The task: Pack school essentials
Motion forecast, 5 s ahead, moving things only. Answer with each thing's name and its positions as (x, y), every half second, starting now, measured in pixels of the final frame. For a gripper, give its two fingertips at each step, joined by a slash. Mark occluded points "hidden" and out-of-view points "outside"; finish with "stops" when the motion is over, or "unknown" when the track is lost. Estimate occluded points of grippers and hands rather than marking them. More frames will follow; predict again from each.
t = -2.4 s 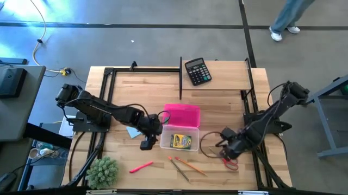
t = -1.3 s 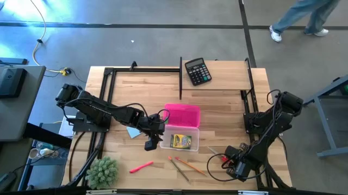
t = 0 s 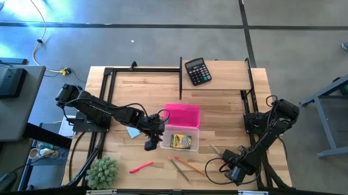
red-handled scissors: (225, 158) (222, 157) (218, 154) (214, 152) (193, 141) (186, 133) (184, 130) (183, 137) (183, 137) (184, 135) (184, 134)
robot's left gripper: (163, 136)/(162, 140) (159, 136)/(158, 140) (159, 135)/(158, 140) (156, 135)/(155, 140) (153, 139)/(152, 144) (150, 134)/(150, 139) (145, 129)/(145, 134) (146, 127)/(146, 132) stops
robot's right gripper: (232, 165)/(233, 164) (229, 164)/(229, 163) (224, 163)/(224, 162) (218, 157)/(218, 156) (200, 145)/(200, 143) (195, 136)/(195, 135) (192, 135)/(192, 134) (192, 138)/(192, 137) (192, 135)/(192, 134) (193, 135)/(193, 134) (193, 134)/(193, 131)

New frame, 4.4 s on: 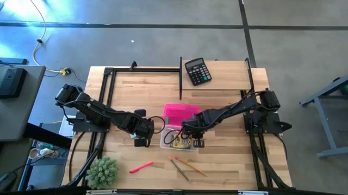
robot's left gripper: (147, 126)/(147, 131) (147, 126)/(147, 131) (147, 126)/(147, 131) (147, 126)/(147, 131) (147, 126)/(147, 131) (147, 126)/(147, 131) (149, 126)/(149, 134) (148, 141)/(149, 149) (139, 158)/(141, 166) (135, 164)/(137, 172) (136, 165)/(137, 173)
robot's right gripper: (193, 135)/(193, 134) (193, 134)/(193, 131) (195, 134)/(195, 130) (192, 136)/(193, 132) (192, 138)/(192, 134) (192, 135)/(192, 131) (197, 129)/(197, 125) (205, 126)/(206, 122) (204, 126)/(205, 122) stops

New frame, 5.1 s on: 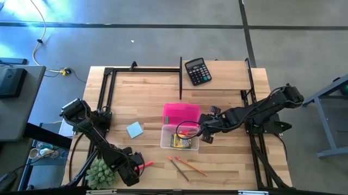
pink highlighter: (141, 167) (141, 167) (142, 165) (143, 163) (149, 155) (159, 142) (170, 128) (173, 127) (175, 129) stops
robot's left gripper: (136, 165)/(138, 172) (137, 165)/(138, 170) (137, 161)/(138, 165) (139, 163)/(139, 165) (148, 157)/(148, 158) (165, 137)/(165, 139) (170, 126)/(170, 127) (171, 130)/(171, 132) (171, 128)/(171, 130) (171, 127)/(171, 131) (170, 126)/(170, 129)
robot's right gripper: (202, 127)/(203, 123) (201, 127)/(203, 123) (201, 127)/(203, 123) (201, 127)/(203, 123) (201, 126)/(202, 123) (198, 124)/(199, 120) (197, 119)/(199, 115) (197, 111)/(199, 108) (197, 111)/(199, 108) (197, 111)/(199, 108) (197, 120)/(199, 117)

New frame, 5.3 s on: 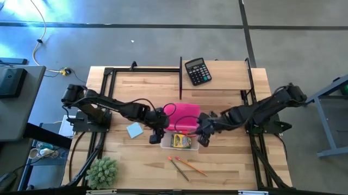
orange pencil: (191, 166) (191, 166) (191, 166) (191, 166) (191, 166) (191, 166) (191, 166) (191, 166) (191, 167) (192, 166) (188, 156)
robot's left gripper: (166, 129)/(166, 132) (158, 142)/(157, 145) (150, 151)/(149, 155) (150, 152)/(149, 155) (149, 152)/(149, 155) (147, 151)/(147, 155) stops
robot's right gripper: (196, 133)/(197, 129) (193, 148)/(193, 144) (191, 154)/(191, 150) (196, 158)/(197, 153) (193, 165)/(194, 161) (191, 169)/(192, 165) (191, 170)/(192, 165) (193, 169)/(194, 165) (194, 167)/(194, 167) (194, 167)/(194, 167) (190, 155)/(190, 155)

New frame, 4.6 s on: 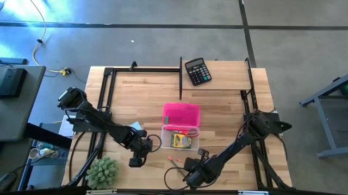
orange pencil: (192, 165) (188, 153) (181, 136) (180, 133) (179, 132) stops
robot's left gripper: (145, 151)/(145, 155) (145, 151)/(144, 154) (145, 151)/(144, 154) (145, 151)/(144, 154) (145, 151)/(144, 154) (145, 151)/(144, 154) (145, 151)/(144, 154) (153, 153)/(151, 158) (169, 153)/(166, 160) (173, 153)/(170, 159) (176, 155)/(173, 161)
robot's right gripper: (194, 166)/(194, 166) (190, 150)/(190, 150) (185, 133)/(185, 133) (181, 130)/(181, 130) (182, 130)/(182, 129) (181, 130)/(182, 127) (183, 135)/(183, 132) (187, 142)/(188, 139) (195, 130)/(198, 127) (200, 117)/(203, 114) (201, 117)/(203, 114)

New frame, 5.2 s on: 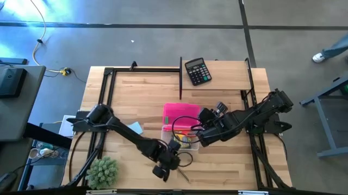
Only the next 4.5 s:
robot's left gripper: (176, 158)/(172, 164) (175, 160)/(172, 165) (173, 161)/(172, 163) (172, 163)/(172, 163) (171, 164)/(171, 164) (171, 165)/(171, 165) (170, 157)/(168, 161) (172, 157)/(169, 161) stops

